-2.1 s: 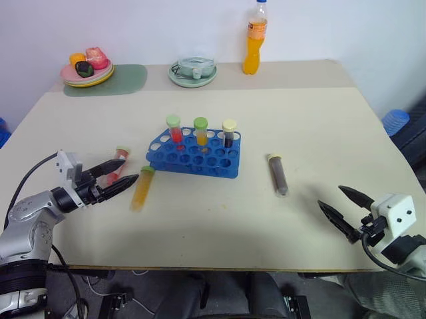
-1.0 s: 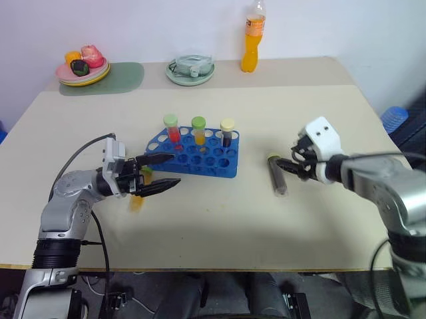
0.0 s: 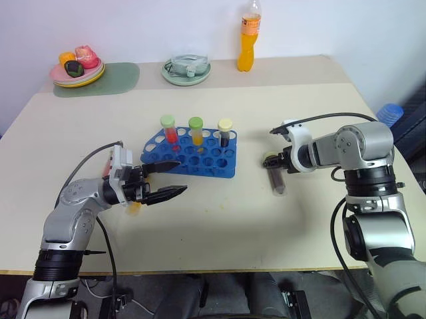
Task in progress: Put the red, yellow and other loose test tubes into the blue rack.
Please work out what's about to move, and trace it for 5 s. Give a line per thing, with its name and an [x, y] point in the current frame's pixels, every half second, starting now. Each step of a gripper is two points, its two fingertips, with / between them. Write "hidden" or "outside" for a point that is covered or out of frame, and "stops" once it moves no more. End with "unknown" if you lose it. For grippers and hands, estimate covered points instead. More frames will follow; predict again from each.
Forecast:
dark brown test tube with cream cap: [275, 174] [273, 172] [253, 158] [217, 137] [212, 146] [205, 147] [203, 150] [205, 155] [209, 156] stops
yellow test tube with green cap: [138, 193] [138, 193] [136, 193] [133, 194] [127, 197] [124, 199] [124, 200] [123, 200] [125, 198] stops
red test tube with light green cap: [110, 170] [110, 170] [109, 171] [105, 173] [99, 176] [95, 178] [95, 178] [95, 179] [97, 177] [99, 175] [100, 174]
left gripper: [181, 162]/[188, 187] [179, 161]/[187, 185] [173, 154]/[183, 176] [160, 155]/[172, 175] [148, 160]/[161, 180] [145, 163]/[157, 183] [141, 161]/[155, 179] [135, 158]/[152, 171] [126, 171]/[141, 179] [132, 184]/[138, 188] [134, 180]/[139, 187]
right gripper: [268, 158]/[262, 165] [266, 157]/[260, 164] [251, 144]/[239, 154] [223, 123]/[207, 131] [217, 133]/[201, 141] [209, 135]/[194, 142] [213, 138]/[197, 151] [225, 142]/[208, 164] [249, 161]/[238, 189] [260, 170]/[254, 204] [259, 168]/[252, 204]

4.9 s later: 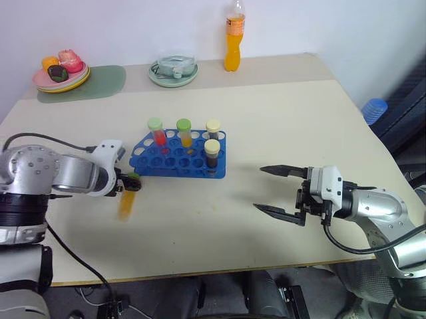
yellow test tube with green cap: [129, 196] [119, 202] [152, 142] [182, 145] [189, 151] [187, 155] [187, 155] [186, 155] [184, 155] stops
red test tube with light green cap: [101, 173] [96, 176] [105, 173] [102, 173] [102, 173] [102, 173] [102, 173] [101, 173] [100, 174] [103, 176] [116, 158]
left gripper: [136, 179]/[141, 186] [126, 187]/[130, 192] [148, 124]/[164, 132] [176, 133]/[193, 137] [182, 142]/[198, 146] [187, 134]/[208, 151] [142, 144]/[155, 154] [97, 154]/[101, 157] [108, 159]/[114, 168] [108, 163]/[113, 170] [116, 146]/[126, 151]
right gripper: [260, 169]/[252, 204] [258, 167]/[251, 203] [254, 162]/[247, 196] [270, 157]/[258, 190] [273, 154]/[261, 186] [273, 154]/[261, 187] [266, 156]/[255, 188] [258, 158]/[249, 189] [262, 165]/[252, 196] [260, 163]/[250, 197] [257, 161]/[249, 195]

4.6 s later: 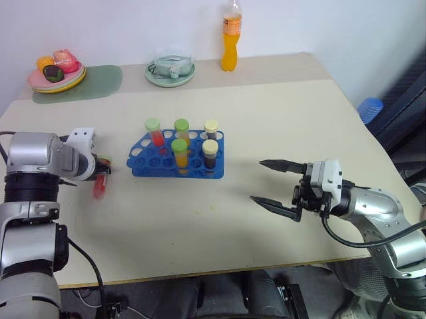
red test tube with light green cap: [101, 177] [120, 153] [138, 128] [153, 144] [159, 146] [158, 146] [158, 146] [157, 145] [151, 144] [153, 154] [153, 154]
left gripper: [106, 165]/[111, 171] [119, 141]/[130, 146] [132, 116]/[149, 121] [147, 135]/[163, 138] [153, 138]/[172, 143] [151, 136]/[179, 151] [150, 138]/[177, 152] [142, 139]/[171, 148] [136, 141]/[165, 149] [139, 147]/[168, 160] [126, 159]/[150, 177]
right gripper: [258, 162]/[250, 195] [257, 160]/[249, 195] [256, 159]/[248, 194] [258, 156]/[249, 191] [261, 154]/[252, 188] [261, 153]/[251, 187] [260, 153]/[250, 188] [260, 154]/[250, 188] [260, 154]/[251, 189] [265, 156]/[254, 188] [286, 159]/[268, 181]

